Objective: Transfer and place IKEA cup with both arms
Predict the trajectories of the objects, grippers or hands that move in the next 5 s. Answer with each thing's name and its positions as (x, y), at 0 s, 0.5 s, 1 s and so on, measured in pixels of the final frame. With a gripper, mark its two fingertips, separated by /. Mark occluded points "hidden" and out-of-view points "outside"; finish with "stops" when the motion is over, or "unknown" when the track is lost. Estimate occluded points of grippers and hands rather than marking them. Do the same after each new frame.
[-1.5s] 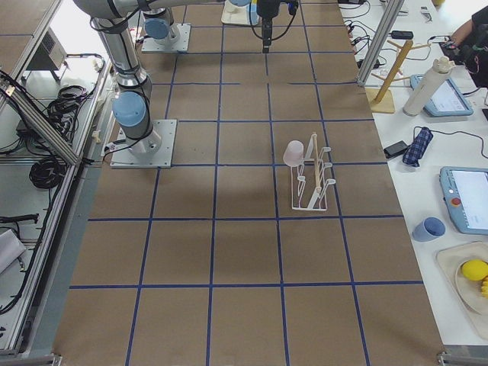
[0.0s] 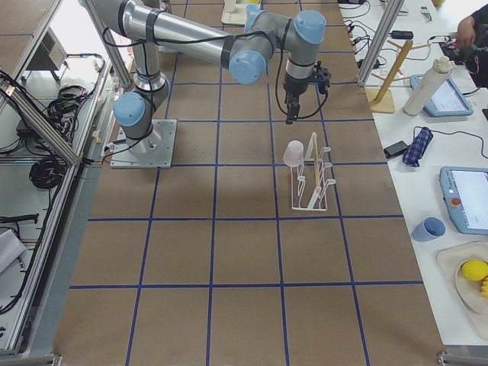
pale pink cup: (294, 153) (294, 153) (294, 153) (294, 153) (294, 153) (294, 153) (294, 145) (287, 123) (274, 93) hidden hidden
robot's left gripper: outside outside outside outside outside outside outside outside outside (260, 0)/outside (260, 11)/outside
robot's right gripper: (288, 104)/(289, 123) (292, 125)/(295, 143) (296, 137)/(298, 156) (296, 140)/(299, 159) (296, 142)/(298, 159) (297, 144)/(299, 157) (299, 136)/(301, 149) (288, 109)/(291, 122) (276, 79)/(277, 95) (267, 46)/(267, 64) (271, 22)/(269, 40)

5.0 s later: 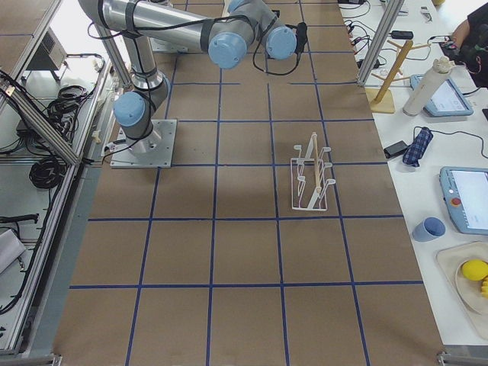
robot's left gripper: (260, 11)/outside (256, 20)/(264, 1) (256, 25)/(264, 5) (253, 27)/(260, 7) (253, 26)/(260, 5) (253, 26)/(260, 7) (256, 20)/(258, 11) (256, 15)/(257, 11) (255, 11)/(255, 10) (255, 11)/(255, 10) (252, 22)/(252, 21)
robot's right gripper: (271, 23)/(269, 42) (272, 6)/(269, 24) outside/(264, 17) outside/(260, 15) outside/(259, 16) outside/(258, 17) (261, 2)/(257, 19) (261, 3)/(258, 20) outside/(259, 23) outside/(265, 23) (265, 12)/(261, 38)

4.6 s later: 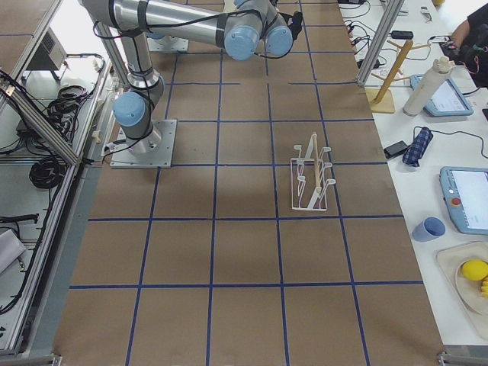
robot's left gripper: (254, 12)/(255, 11) (251, 23)/(251, 23) (245, 25)/(245, 25) (241, 14)/(241, 15) (235, 5)/(235, 5) (232, 2)/(232, 2) (233, 6)/(233, 6) (233, 7)/(233, 8) (233, 8)/(232, 9) (235, 5)/(231, 8) outside
robot's right gripper: outside/(265, 24) (264, 15)/(260, 41) (258, 40)/(256, 64) (258, 56)/(257, 75) (262, 59)/(260, 73) (272, 55)/(271, 69) stops

